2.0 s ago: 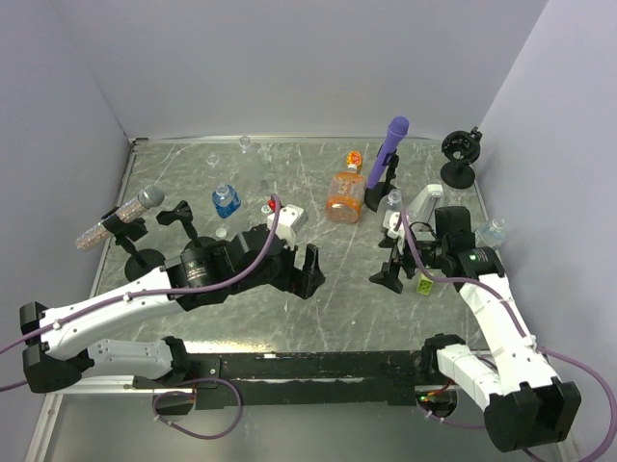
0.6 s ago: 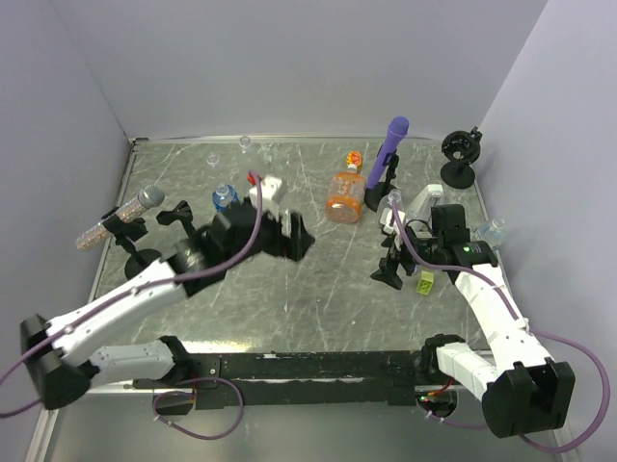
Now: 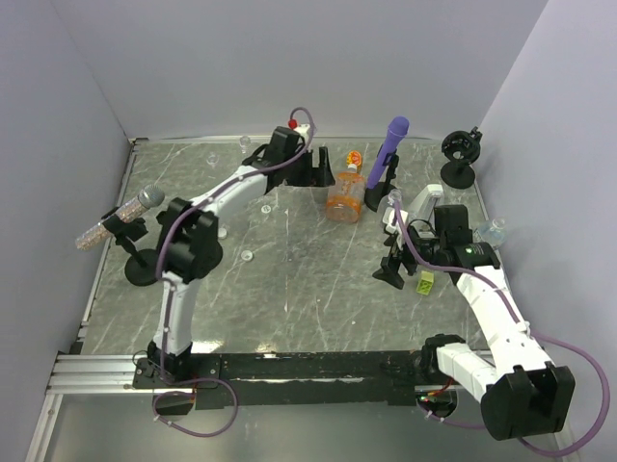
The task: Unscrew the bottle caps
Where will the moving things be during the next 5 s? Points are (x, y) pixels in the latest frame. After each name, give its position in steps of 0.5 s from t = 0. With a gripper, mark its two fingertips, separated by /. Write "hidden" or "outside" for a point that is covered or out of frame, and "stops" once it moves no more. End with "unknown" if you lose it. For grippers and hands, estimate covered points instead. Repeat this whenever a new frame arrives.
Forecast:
orange-labelled clear bottle: (345, 195) (345, 195) (336, 207) (333, 244) (335, 274) (335, 274) (335, 274) (335, 274) (330, 275) (328, 271) (345, 272)
blue and white bottle cap: (352, 168) (352, 168) (342, 179) (337, 212) (336, 239) (336, 239) (336, 239) hidden hidden hidden hidden
robot's left gripper: (309, 182)/(334, 183) (322, 189)/(341, 188) (320, 198)/(333, 197) (311, 236)/(323, 238) (311, 262)/(330, 265) (314, 239)/(342, 242) (323, 230)/(352, 229) (322, 238)/(348, 238) (327, 239)/(338, 240) (321, 221)/(331, 221) (328, 220)/(338, 219)
robot's right gripper: (373, 274)/(385, 244) (373, 275)/(384, 246) (373, 275)/(384, 246) (372, 276)/(383, 247) (371, 279)/(380, 250) (382, 252)/(396, 222) (382, 247)/(397, 223) (381, 253)/(394, 230) (381, 256)/(393, 230) (381, 258)/(393, 231) (366, 279)/(373, 252)

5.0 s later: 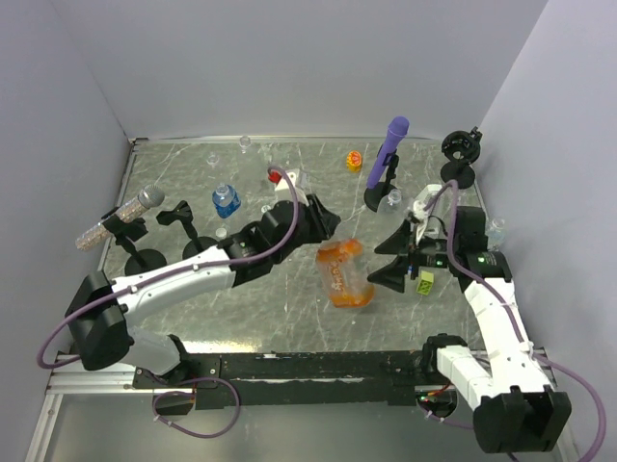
orange-labelled clear bottle: (344, 271) (352, 276) (355, 275) (359, 273) (363, 286) (365, 299) (364, 298) (364, 298) stops
blue and white bottle cap: hidden hidden hidden hidden (331, 269) (335, 284) (335, 285) (334, 284) (333, 280) (331, 276) (331, 275)
robot's left gripper: (328, 218)/(338, 217) (328, 225)/(337, 224) (326, 224)/(336, 222) (322, 225)/(339, 220) (291, 231)/(311, 261) (325, 272)/(327, 314) (337, 279)/(338, 305) (335, 277)/(337, 292) (333, 275)/(336, 286) (327, 268)/(332, 268) (302, 261)/(323, 290)
robot's right gripper: (367, 276)/(375, 250) (361, 283)/(370, 256) (352, 278)/(364, 257) (352, 273)/(356, 264) (361, 295)/(359, 281) (363, 309)/(360, 292) (362, 308)/(359, 291) (362, 307)/(359, 291) (361, 306)/(358, 291) (360, 301)/(358, 286) (360, 300)/(358, 285)

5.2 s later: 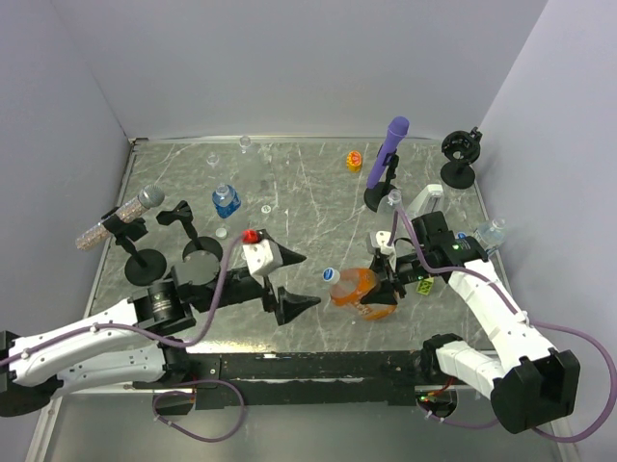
robot's left gripper: (307, 259)/(321, 297) (331, 265)/(335, 297) (330, 268)/(333, 290) (332, 273)/(334, 285) (331, 275)/(336, 283) (328, 280)/(338, 280) (318, 280)/(348, 277) (310, 273)/(318, 312) (326, 262)/(327, 290) (333, 271)/(333, 286) (332, 275)/(334, 281)

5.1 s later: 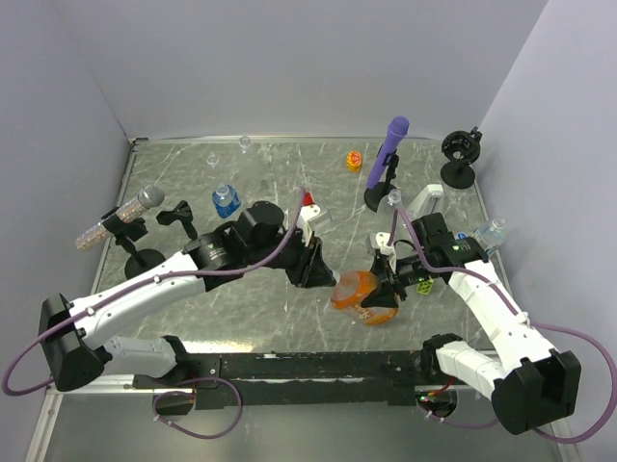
robot's left gripper: (331, 277)/(335, 281) (328, 281)/(341, 283) (313, 264)/(337, 277) (281, 254)/(302, 283) (311, 265)/(318, 307) (324, 264)/(328, 308) (335, 268)/(335, 296) (331, 269)/(331, 290) (333, 274)/(333, 285) (331, 276)/(336, 280) (319, 272)/(343, 277)

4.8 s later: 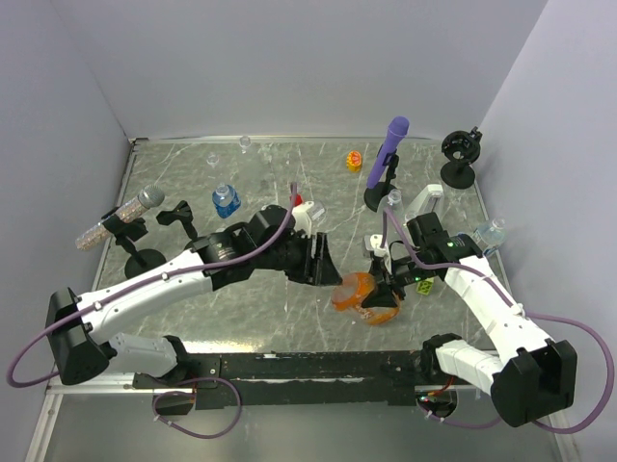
robot's left gripper: (325, 277)/(341, 281) (310, 264)/(330, 276) (308, 270)/(313, 308) (329, 266)/(329, 294) (331, 274)/(331, 286) (331, 280)/(335, 286) (328, 282)/(336, 284) (325, 281)/(340, 284) (309, 267)/(332, 283) (318, 260)/(323, 299) (332, 268)/(333, 291)

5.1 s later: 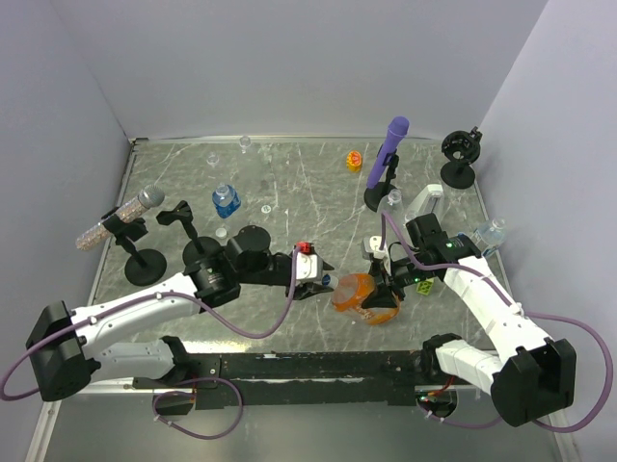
orange-labelled clear bottle: (364, 297) (363, 298) (363, 298) (363, 298) (363, 298) (363, 298) (363, 298) (363, 298) (363, 298) (356, 293) (326, 257)
blue and white bottle cap: (330, 281) (329, 281) hidden hidden hidden hidden (273, 235) hidden hidden hidden hidden
robot's left gripper: (333, 270)/(333, 289) (331, 276)/(333, 287) (325, 278)/(332, 279) (299, 256)/(308, 257) (273, 225)/(282, 227) (267, 229)/(284, 234) (285, 200)/(312, 208) (321, 264)/(324, 294) (334, 273)/(336, 295) (334, 279)/(335, 287) (289, 235)/(295, 240)
robot's right gripper: (361, 306)/(359, 292) (360, 306)/(358, 292) (361, 306)/(359, 292) (361, 306)/(359, 292) (361, 306)/(359, 292) (361, 306)/(359, 291) (361, 306)/(359, 291) (361, 306)/(359, 292) (361, 306)/(359, 292) (361, 309)/(358, 287) (368, 289)/(374, 256)

